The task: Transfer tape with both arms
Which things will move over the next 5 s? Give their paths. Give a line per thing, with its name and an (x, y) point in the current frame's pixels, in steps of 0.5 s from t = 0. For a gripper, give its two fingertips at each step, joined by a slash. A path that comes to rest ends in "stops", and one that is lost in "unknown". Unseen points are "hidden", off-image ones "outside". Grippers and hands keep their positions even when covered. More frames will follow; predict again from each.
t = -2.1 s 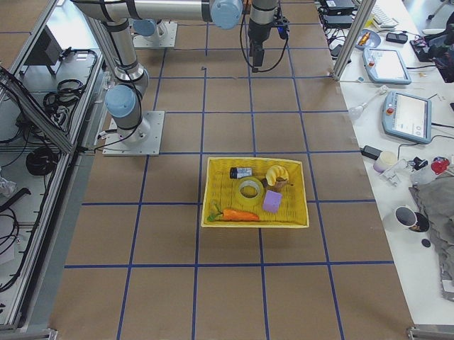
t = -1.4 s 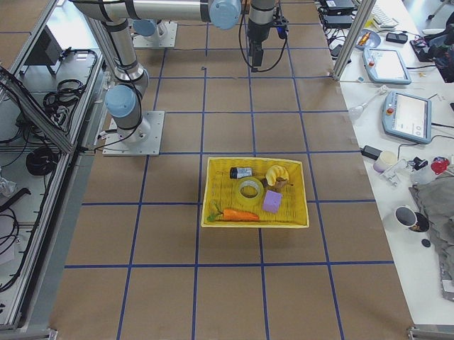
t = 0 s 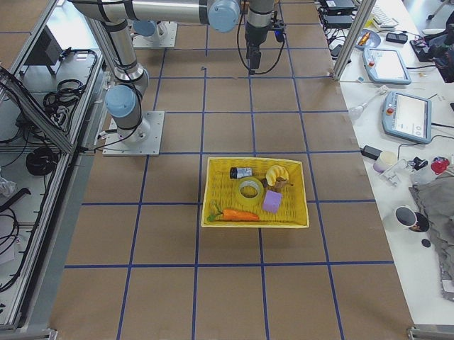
robot's right gripper: (249, 59)/(251, 74) (248, 58)/(250, 73) (244, 55)/(247, 70) (241, 54)/(244, 69) (245, 60)/(249, 75) (253, 112)/(262, 129) (245, 165)/(255, 183) (233, 178)/(241, 196) (232, 185)/(237, 197) (234, 183)/(239, 195) (234, 177)/(240, 195)

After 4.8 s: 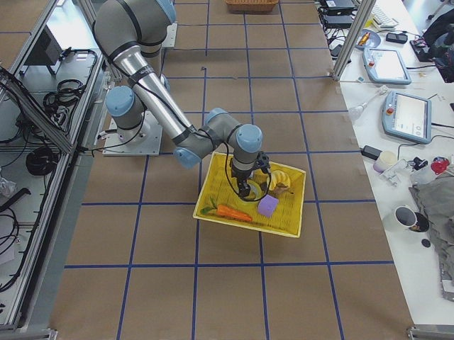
yellow tape roll: (250, 191) (250, 191) (250, 191) (249, 191) (251, 172) (258, 128) (264, 84) (262, 78) (260, 75) stops
robot's left gripper: outside outside outside outside outside outside outside outside outside outside outside/(255, 4)
robot's right gripper: (234, 178)/(240, 195) (237, 176)/(244, 194) (239, 181)/(246, 197) (241, 188)/(243, 192) (243, 173)/(245, 177) (259, 116)/(260, 119) (265, 73)/(265, 76) (266, 67)/(265, 70) (262, 64)/(261, 68) (268, 52)/(266, 64) (273, 56)/(271, 69)

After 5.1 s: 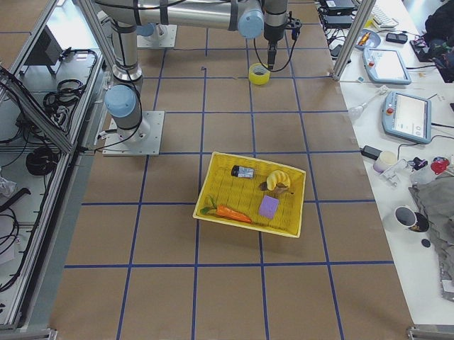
robot's left gripper: outside/(257, 8) (263, 34)/(265, 43) (261, 58)/(263, 67) (259, 65)/(261, 70) (265, 48)/(265, 50) (264, 7)/(264, 9) outside outside outside outside outside
robot's right gripper: (272, 55)/(270, 69) (255, 52)/(253, 66) (254, 47)/(252, 62) (256, 51)/(253, 66) (259, 50)/(256, 65) (257, 41)/(255, 57) (259, 44)/(256, 61) (257, 50)/(255, 66) (255, 61)/(253, 76) (247, 63)/(246, 77) (247, 62)/(246, 76)

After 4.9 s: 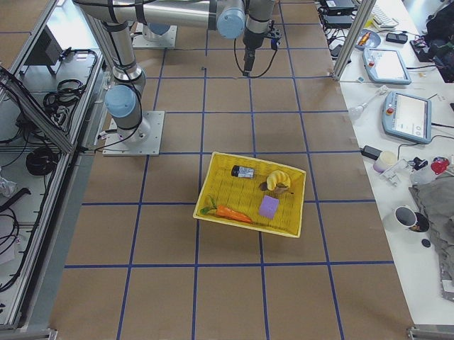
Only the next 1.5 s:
robot's right gripper: (246, 61)/(245, 75) (251, 65)/(251, 79) (251, 59)/(250, 73) (244, 49)/(243, 64)

